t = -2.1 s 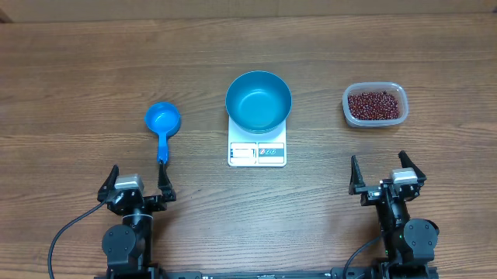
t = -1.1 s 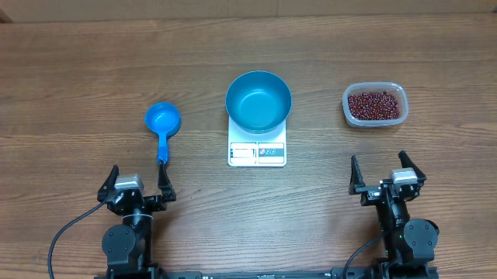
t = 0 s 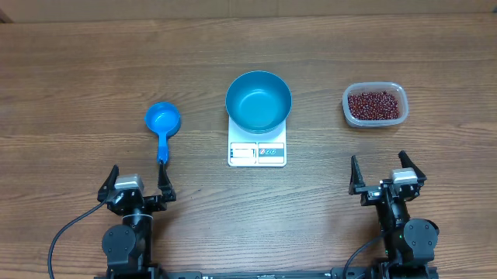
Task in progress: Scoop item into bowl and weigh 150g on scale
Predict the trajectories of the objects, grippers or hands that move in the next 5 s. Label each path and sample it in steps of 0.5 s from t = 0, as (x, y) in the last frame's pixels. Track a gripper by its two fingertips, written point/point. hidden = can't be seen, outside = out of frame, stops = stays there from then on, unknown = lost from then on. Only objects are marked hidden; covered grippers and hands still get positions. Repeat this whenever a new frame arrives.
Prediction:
robot's left gripper: (119, 167)/(161, 162) (119, 167)/(161, 162) (119, 167)/(161, 162) (120, 168)/(161, 163) (115, 166)/(159, 161) (116, 138)/(160, 136) (114, 117)/(158, 115) (108, 118)/(148, 120) (117, 124)/(152, 127) (121, 128)/(155, 130) (123, 127)/(156, 130)

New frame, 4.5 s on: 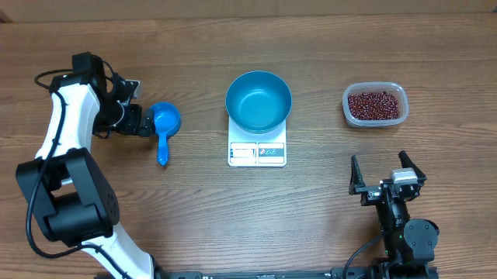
blue plastic measuring scoop: (162, 127) (162, 127) (162, 127) (162, 127) (162, 127) (162, 127) (162, 128) (159, 129) (157, 130) (157, 127) (169, 105)
robot's left gripper: (122, 128)/(155, 131) (123, 127)/(156, 129) (121, 124)/(155, 120) (125, 121)/(160, 117) (131, 130)/(164, 127) (131, 130)/(163, 127) (134, 129)/(157, 127) (144, 129)/(150, 128) (148, 127)/(148, 127) (145, 123)/(145, 122) (135, 91)/(135, 91)

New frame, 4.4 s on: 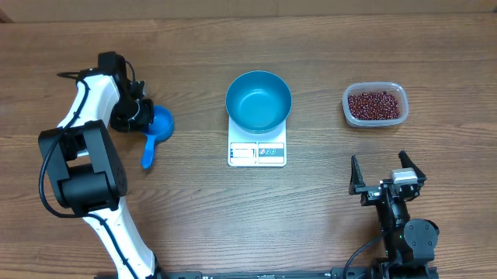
blue plastic measuring scoop: (155, 131) (166, 109) (178, 88) (190, 66) (208, 71) (225, 77) (232, 77) (235, 77) (238, 77) (240, 77) (246, 77)
robot's left gripper: (147, 127)/(147, 127) (135, 96)/(135, 96) (151, 79)/(151, 79) (178, 76)/(179, 75) (200, 89)/(200, 89) (209, 91)/(209, 91) (217, 93)/(218, 93) (218, 93)/(219, 93) (222, 94)/(223, 94) (224, 94)/(224, 94) (233, 96)/(233, 96)
robot's right gripper: (356, 158)/(399, 152) (356, 158)/(400, 153) (356, 158)/(400, 152) (356, 158)/(399, 152) (356, 158)/(400, 152) (356, 157)/(400, 151) (365, 153)/(411, 147) (366, 123)/(407, 122) (317, 100)/(338, 93) (314, 89)/(323, 103) (287, 92)/(297, 104)

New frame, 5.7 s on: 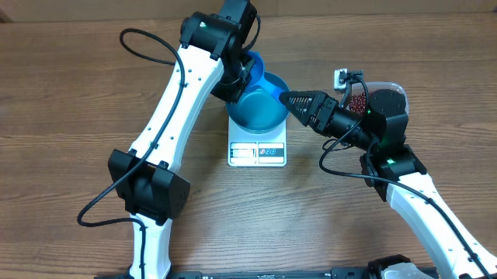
blue plastic measuring scoop: (254, 75) (263, 79) (267, 80) (274, 83) (276, 84) (278, 85) (278, 85) (278, 86) (281, 86) (288, 83) (294, 87)
robot's left gripper: (240, 90)/(240, 90) (246, 97)/(246, 97) (256, 100)/(256, 100) (263, 104)/(263, 104) (266, 106)/(266, 106) (266, 106)/(266, 106) (266, 105)/(266, 105) (261, 123)/(271, 85) (254, 112)/(268, 74) (225, 90)/(252, 53) (202, 78)/(241, 54)
robot's right gripper: (282, 96)/(295, 104) (287, 89)/(298, 102) (295, 84)/(302, 97) (297, 86)/(302, 94) (299, 88)/(301, 91) (300, 90)/(300, 91) (300, 91)/(300, 91) (300, 91)/(300, 91) (302, 91)/(302, 91) (313, 88)/(313, 88) (314, 93)/(314, 93)

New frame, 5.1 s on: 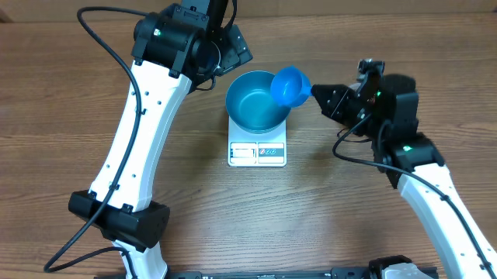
blue plastic measuring scoop: (294, 88) (334, 88) hidden hidden (419, 86) (399, 91) hidden hidden hidden hidden hidden
robot's left gripper: (200, 77)/(239, 54) (185, 68)/(229, 55) (183, 63)/(229, 58) (213, 65)/(251, 86) (218, 68)/(254, 91) stops
robot's right gripper: (316, 89)/(316, 89) (349, 87)/(349, 87) (391, 95)/(391, 95) (414, 94)/(415, 94) (406, 89)/(406, 89) (395, 87)/(395, 87) (385, 92)/(385, 92) (383, 92)/(383, 92) (381, 95)/(381, 95) (377, 97)/(377, 97) (371, 98)/(371, 98)

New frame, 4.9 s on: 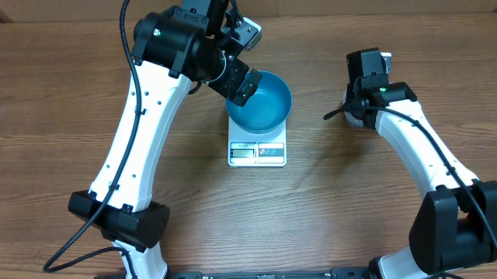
robot's right gripper: (372, 98)/(372, 98) (368, 98)/(368, 98) (370, 96)/(370, 96) (372, 95)/(372, 95) (372, 94)/(372, 94) (378, 94)/(378, 94) (384, 96)/(385, 96) (384, 99)/(384, 99) stops

